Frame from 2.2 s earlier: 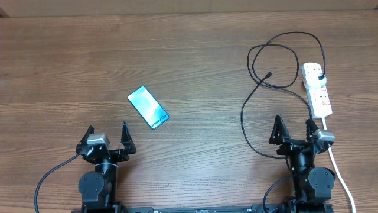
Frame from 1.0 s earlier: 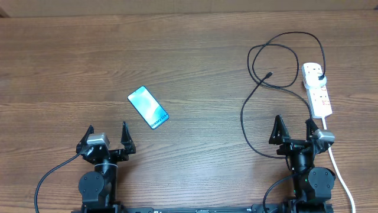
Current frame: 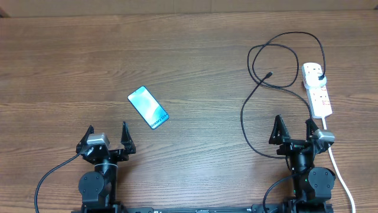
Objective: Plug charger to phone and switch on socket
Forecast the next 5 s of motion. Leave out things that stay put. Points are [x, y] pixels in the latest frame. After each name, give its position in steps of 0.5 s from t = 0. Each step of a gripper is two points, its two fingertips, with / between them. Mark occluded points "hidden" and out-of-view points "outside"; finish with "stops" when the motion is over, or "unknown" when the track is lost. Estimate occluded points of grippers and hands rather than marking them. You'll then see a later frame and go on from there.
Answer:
robot's left gripper: [93, 127]/[124, 123] [93, 127]/[124, 123] [93, 127]/[124, 123] [95, 127]/[126, 124] [90, 125]/[123, 122] [91, 102]/[125, 100] [99, 84]/[131, 82] [123, 100]/[148, 95] [123, 96]/[153, 88] [119, 70]/[150, 57] [132, 83]/[159, 70]

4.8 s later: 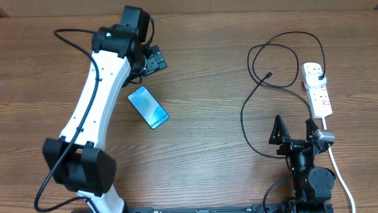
robot's left gripper: [129, 79]/[157, 66] [130, 91]/[157, 78] [133, 98]/[158, 86] [134, 105]/[158, 94] [136, 114]/[159, 103] [141, 114]/[161, 102] [140, 109]/[163, 102] stops

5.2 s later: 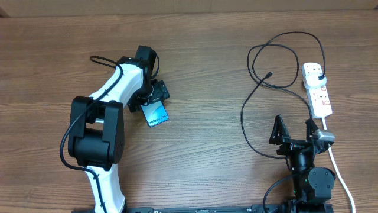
smartphone with blue screen: [151, 105] [150, 105] [150, 106] [152, 107] [153, 109] [155, 109] [159, 109] [164, 107] [167, 105] [167, 114] [167, 131]
robot's left gripper: [139, 110]/[162, 100] [140, 110]/[161, 102] [141, 110]/[161, 103] [142, 112]/[162, 104] [144, 115]/[163, 108] [143, 113]/[162, 106] [151, 118]/[171, 111] [158, 113]/[177, 105] [161, 112]/[180, 103] stops
robot's right gripper: [279, 117]/[308, 120] [279, 117]/[308, 120] [279, 117]/[308, 120] [279, 117]/[308, 120] [279, 117]/[308, 120] [279, 117]/[308, 120] [279, 117]/[308, 120] [279, 117]/[308, 120] [274, 117]/[298, 117] [267, 121]/[281, 123] [269, 110]/[289, 120]

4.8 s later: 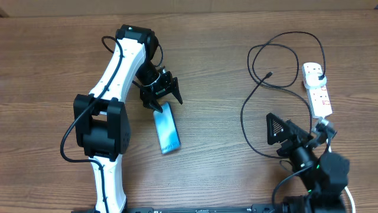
smartphone with blue screen: [167, 128] [167, 136] [167, 136] [167, 136] [167, 136] [167, 136] [167, 136] [167, 132] [167, 123] [167, 114] [169, 106]
robot's left gripper: [163, 111]/[182, 102] [156, 106]/[180, 97] [135, 96]/[166, 90] [134, 115]/[166, 107] [149, 131]/[177, 123] [153, 137]/[179, 129] [154, 138]/[177, 130] [155, 138]/[175, 131] [155, 128]/[174, 120] [157, 111]/[177, 104] [158, 103]/[179, 94]
robot's right gripper: [269, 115]/[286, 122] [265, 105]/[285, 117] [258, 109]/[278, 124] [262, 117]/[283, 131] [263, 119]/[285, 134] [263, 120]/[285, 134] [263, 120]/[285, 134] [263, 119]/[285, 134] [263, 118]/[286, 132] [263, 116]/[285, 131] [252, 112]/[271, 124]

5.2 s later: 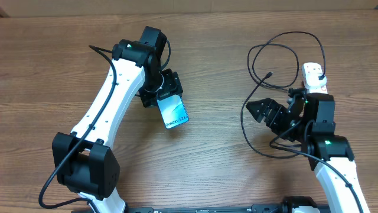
smartphone with blue screen: [169, 102] [175, 104] [176, 99] [182, 99] [183, 99] [184, 98] [186, 98] [189, 99] [191, 98] [196, 96] [203, 93]
robot's left gripper: [159, 103]/[179, 94] [166, 104]/[185, 94] [167, 101]/[184, 89] [175, 101]/[190, 87] [176, 101]/[191, 86] [176, 99]/[191, 84] [181, 101]/[196, 85] [179, 103]/[199, 85] [170, 97]/[190, 77] [153, 89]/[173, 70] [101, 100]/[135, 89]
robot's right gripper: [247, 105]/[264, 117] [211, 121]/[224, 123] [199, 125]/[214, 124] [189, 120]/[205, 116] [187, 108]/[202, 106] [187, 106]/[196, 105] [187, 103]/[192, 103] [191, 103]/[191, 102] [193, 102]/[193, 102] [200, 100]/[200, 100] [210, 97]/[210, 97]

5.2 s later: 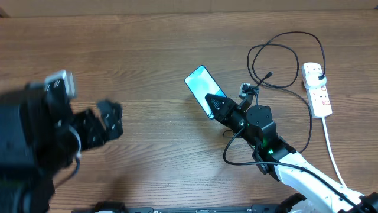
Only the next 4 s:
smartphone with blue screen: [206, 92] [207, 96] [215, 100] [207, 98] [193, 108] [193, 108] [191, 104] [185, 109] [174, 114]
robot's left gripper: [82, 119]/[119, 106] [125, 128]/[146, 108] [164, 112]/[173, 88] [180, 105]/[187, 81] [185, 104]/[191, 85] [190, 100]/[192, 92] [191, 97]/[191, 96] [181, 102]/[181, 102] [168, 108]/[168, 108]
robot's right gripper: [209, 97]/[209, 97] [210, 100]/[210, 100] [217, 104]/[217, 104] [209, 102]/[208, 102] [194, 111]/[194, 111] [192, 110]/[192, 110] [192, 107]/[191, 112] [199, 111]/[199, 127] [210, 105]/[214, 129]

